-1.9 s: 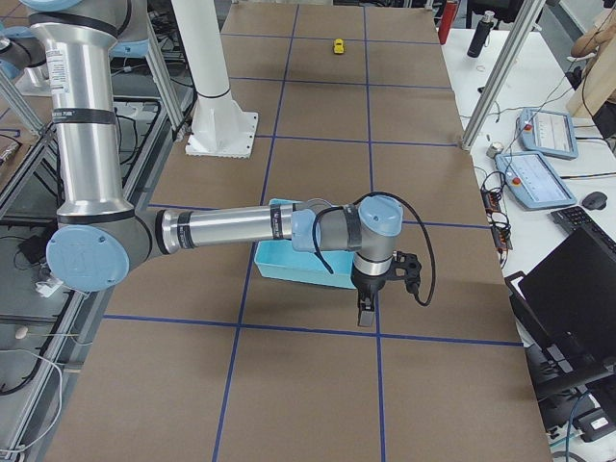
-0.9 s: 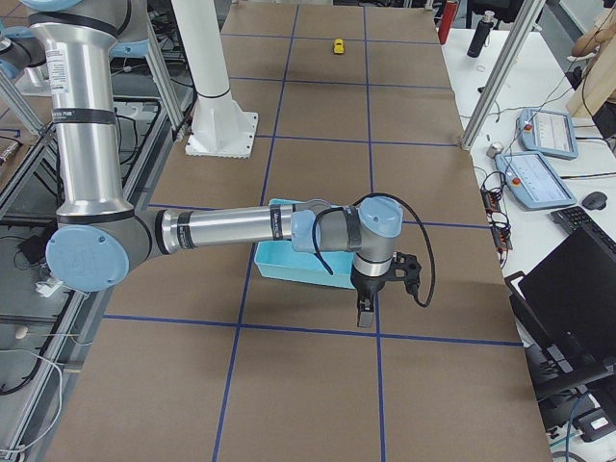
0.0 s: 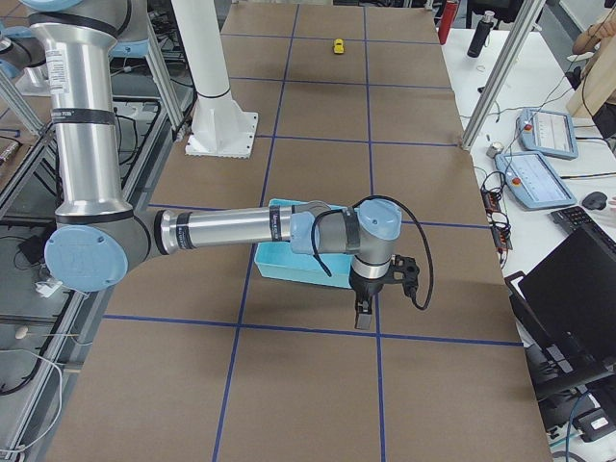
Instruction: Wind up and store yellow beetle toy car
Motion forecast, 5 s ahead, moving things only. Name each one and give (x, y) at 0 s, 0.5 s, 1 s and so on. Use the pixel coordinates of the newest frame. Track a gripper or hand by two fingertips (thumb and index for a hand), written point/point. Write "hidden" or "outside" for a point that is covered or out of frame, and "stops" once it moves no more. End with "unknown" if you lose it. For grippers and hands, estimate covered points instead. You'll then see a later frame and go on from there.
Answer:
human hand: (614, 210)/(608, 202) (604, 211)/(595, 203) (594, 212)/(583, 203) (594, 212)/(583, 203) outside outside outside outside outside outside outside
robot's left gripper: outside outside/(344, 1) (356, 5)/(339, 8) (353, 20)/(336, 20) (348, 30)/(331, 29) (347, 38)/(331, 35) (350, 41)/(334, 38) (349, 44)/(333, 41) stops

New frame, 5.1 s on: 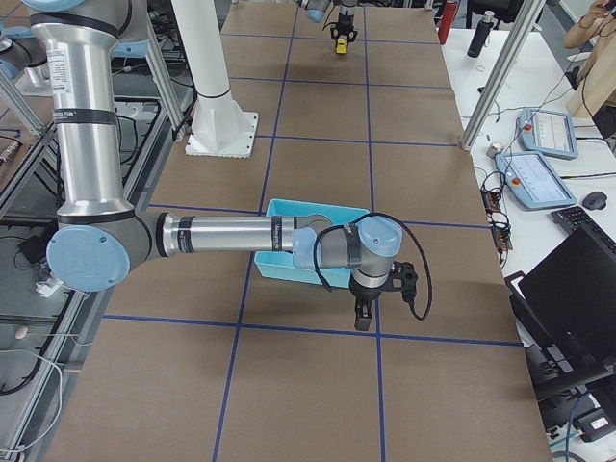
yellow beetle toy car: (342, 45) (339, 46) (337, 47) (335, 47) (336, 44) (336, 42) (336, 39) (334, 36) (333, 32) (329, 43) (324, 62)
robot's left gripper: (348, 48)/(337, 46) (345, 48)/(337, 47) (342, 49)/(334, 47) (340, 49)/(332, 47) (341, 47)/(333, 45) (342, 45)/(334, 44) (341, 42)/(333, 41) (340, 38)/(333, 36) (338, 34)/(331, 33) (336, 30)/(329, 29) (339, 26)/(324, 24)

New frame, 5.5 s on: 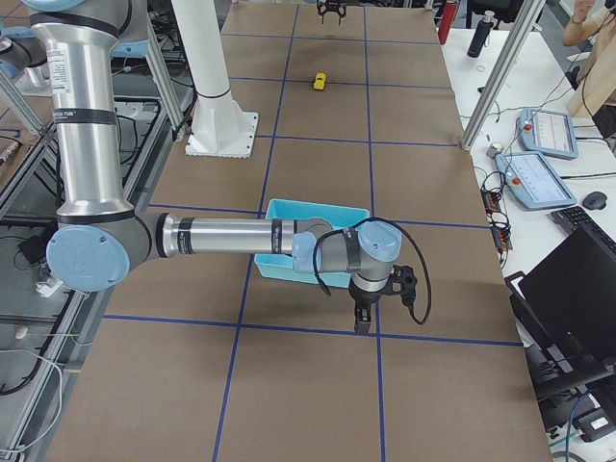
yellow beetle toy car: (320, 82) (310, 127) (304, 160) (302, 169) stops
robot's left gripper: (340, 25)/(325, 23) (344, 23)/(329, 22) (352, 19)/(336, 20) (357, 17)/(344, 20) (363, 14)/(356, 19) (361, 5)/(359, 11) outside/(356, 3) outside stops
robot's right gripper: (358, 297)/(358, 329) (358, 298)/(359, 330) (358, 298)/(359, 330) (359, 283)/(365, 313) (357, 242)/(369, 267) (343, 201)/(360, 219) (329, 151)/(348, 163) (313, 141)/(332, 152) (291, 152)/(311, 160) (288, 156)/(308, 160) (288, 159)/(309, 162)

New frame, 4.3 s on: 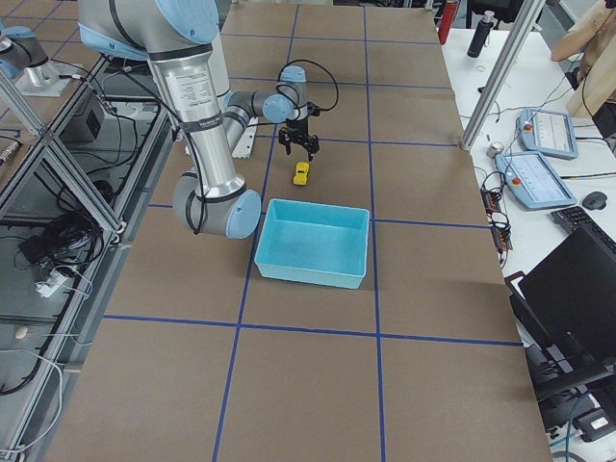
yellow beetle toy car: (301, 173) (301, 173) (301, 173) (301, 173) (301, 173) (307, 181) (313, 189) (317, 203) (319, 230) (320, 236) (320, 240)
robot's right gripper: (290, 155)/(310, 160) (287, 158)/(307, 162) (289, 162)/(309, 165) (291, 167)/(311, 170) (298, 170)/(309, 172) (304, 168)/(315, 171) (312, 175)/(324, 177) (312, 200)/(325, 202) (314, 228)/(327, 230) (314, 233)/(327, 235) (314, 235)/(327, 238)

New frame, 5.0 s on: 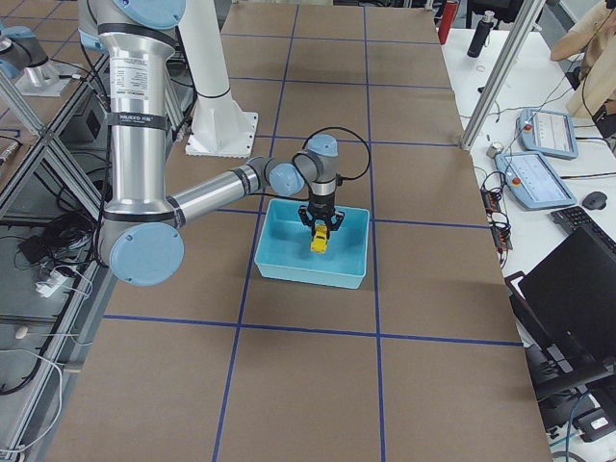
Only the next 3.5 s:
yellow beetle toy car: (320, 240) (323, 246) (325, 251) stops
robot's right gripper: (314, 235)/(327, 238) (308, 229)/(333, 234) (317, 233)/(344, 244) (323, 273)/(343, 299) (325, 306)/(324, 341) (332, 322)/(324, 357) (336, 322)/(326, 356) (340, 320)/(330, 354)

